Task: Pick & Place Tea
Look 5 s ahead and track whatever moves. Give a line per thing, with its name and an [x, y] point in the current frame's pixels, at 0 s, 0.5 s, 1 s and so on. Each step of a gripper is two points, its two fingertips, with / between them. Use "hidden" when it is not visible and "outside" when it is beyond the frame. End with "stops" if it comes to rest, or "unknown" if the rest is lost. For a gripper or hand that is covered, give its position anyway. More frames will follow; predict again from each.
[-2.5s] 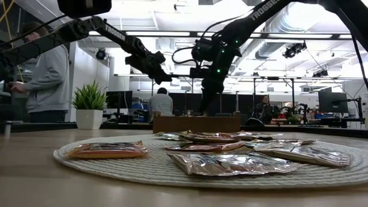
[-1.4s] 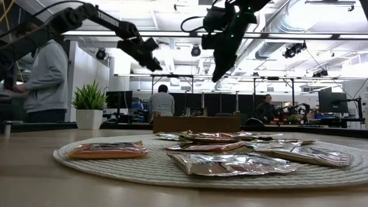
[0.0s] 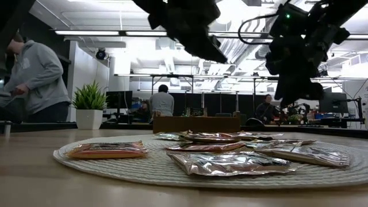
robot's left gripper: [226, 59]/[225, 58] [247, 101]/[248, 101] [249, 126]/[250, 126] [247, 129]/[249, 128] [245, 141]/[247, 141] [242, 143]/[244, 144] stops
robot's right gripper: [277, 101]/[282, 108] [280, 105]/[285, 112] [278, 106]/[284, 112] [280, 105]/[286, 112] [282, 109]/[288, 115] [283, 130]/[291, 136] [274, 134]/[281, 141] [280, 138]/[282, 140] [280, 128]/[281, 128] [280, 123]/[284, 129] [275, 127]/[279, 133]

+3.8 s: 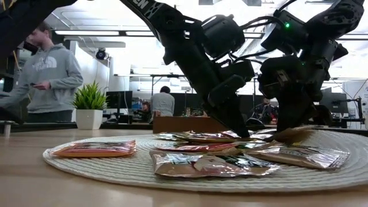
beige tea packet: [260, 135] [260, 135] [259, 135] [259, 135] [260, 136] [255, 124] [245, 104] [227, 92] [204, 97] [196, 103] [198, 109]
round woven placemat: [212, 158] [214, 160] [217, 162] [220, 164] [216, 167] stops
robot's left gripper: [242, 145]/[243, 145] [241, 146]/[242, 146] [241, 146]/[242, 146] [241, 146]/[242, 146] [244, 137]/[245, 137] [230, 77]/[230, 76] [218, 63]/[218, 62] [184, 49]/[183, 48] [173, 36]/[172, 34] stops
robot's right gripper: [282, 136]/[282, 136] [281, 125]/[283, 128] [275, 122]/[280, 129] [273, 129]/[274, 130] [276, 130]/[276, 130] [275, 129]/[275, 129] [259, 99]/[259, 99] [227, 68]/[227, 68] [204, 84]/[204, 84] [202, 97]/[202, 97] [204, 100]/[204, 100]

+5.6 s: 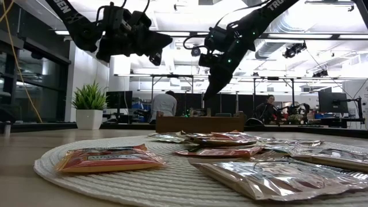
yellow-green tea packet: [168, 136] [168, 136] [168, 136] [168, 136] [168, 136] [168, 136] [168, 136] [166, 135] [163, 134] stops
robot's left gripper: [172, 38]/[170, 36] [159, 71]/[157, 69] [146, 100]/[144, 99] [149, 119]/[147, 117] [152, 126]/[151, 125] [153, 129]/[152, 128] [148, 132]/[149, 126] [144, 134]/[153, 117] [143, 133]/[152, 114] [150, 133]/[159, 120] [153, 128]/[154, 126]
robot's right gripper: [204, 100]/[204, 100] [193, 85]/[193, 85] [177, 96]/[177, 96] [171, 119]/[171, 119] [173, 126]/[173, 126] [174, 127]/[174, 127] [177, 128]/[177, 128] [176, 131]/[176, 131] [174, 140]/[174, 140] stops

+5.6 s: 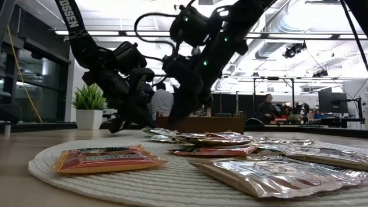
yellow-green tea packet: [161, 133] [168, 108] [183, 80] [194, 61] [195, 59] [197, 55] [201, 58] [210, 79] [220, 98] [226, 108] [226, 112]
robot's left gripper: [154, 127]/[154, 127] [165, 95]/[165, 95] [179, 67]/[179, 67] [187, 52]/[187, 52] [189, 47]/[189, 47] [191, 44]/[191, 44] [190, 44]/[190, 44] [185, 55]/[184, 51] [181, 57]/[178, 52] stops
robot's right gripper: [169, 122]/[169, 122] [178, 88]/[179, 89] [197, 40]/[200, 47] [202, 39]/[203, 47] [206, 46]/[207, 52] [206, 48]/[206, 49] [207, 50]/[207, 50] [220, 70]/[220, 70] [228, 96]/[228, 96] [232, 100]/[232, 100] [232, 100]/[232, 101]

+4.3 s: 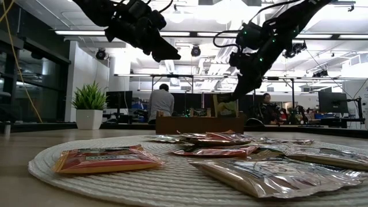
yellow-green tea packet: [225, 106] [226, 110] [226, 119] hidden hidden hidden hidden hidden hidden hidden hidden
robot's left gripper: [180, 57]/[178, 51] [180, 57]/[178, 52] [180, 57]/[178, 52] [182, 64]/[178, 59] [193, 84]/[188, 79] [208, 88]/[208, 88] [223, 99]/[223, 99] [229, 127]/[229, 127] [221, 135]/[221, 135] [221, 141]/[221, 141] [220, 142]/[220, 142]
robot's right gripper: [232, 100]/[232, 100] [232, 101]/[232, 101] [231, 100]/[233, 101] [230, 86]/[232, 88] [237, 87]/[240, 90] [246, 105]/[249, 108] [241, 107]/[245, 112] [242, 112]/[245, 117] [239, 121]/[243, 126] [234, 128]/[241, 135] [232, 123]/[243, 136]

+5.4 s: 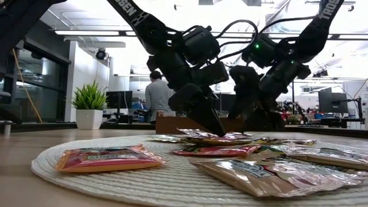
pink-red tea packet: [229, 137] [229, 137] [229, 137] [229, 137] [229, 137] [224, 136] [222, 131] [228, 113] [231, 86] [232, 64] [227, 61]
round woven placemat: [212, 168] [210, 170] [210, 171] [211, 172] [211, 172] [204, 169] [198, 166] stops
robot's left gripper: [220, 142]/[220, 142] [219, 143]/[219, 143] [219, 143]/[219, 143] [218, 143]/[218, 143] [218, 143]/[218, 143] [207, 142]/[206, 142] [201, 114]/[200, 114] [198, 59]/[197, 59] [188, 56]/[187, 56] [192, 49]/[191, 48] [204, 53]/[201, 47]
robot's right gripper: [228, 121]/[237, 133] [224, 125]/[233, 137] [228, 131]/[230, 134] [230, 134]/[230, 134] [229, 132]/[229, 132] [226, 129]/[227, 129] [226, 127]/[226, 127] [226, 99]/[226, 99] [229, 69]/[229, 69] [226, 49]/[226, 49] [222, 48]/[222, 48]

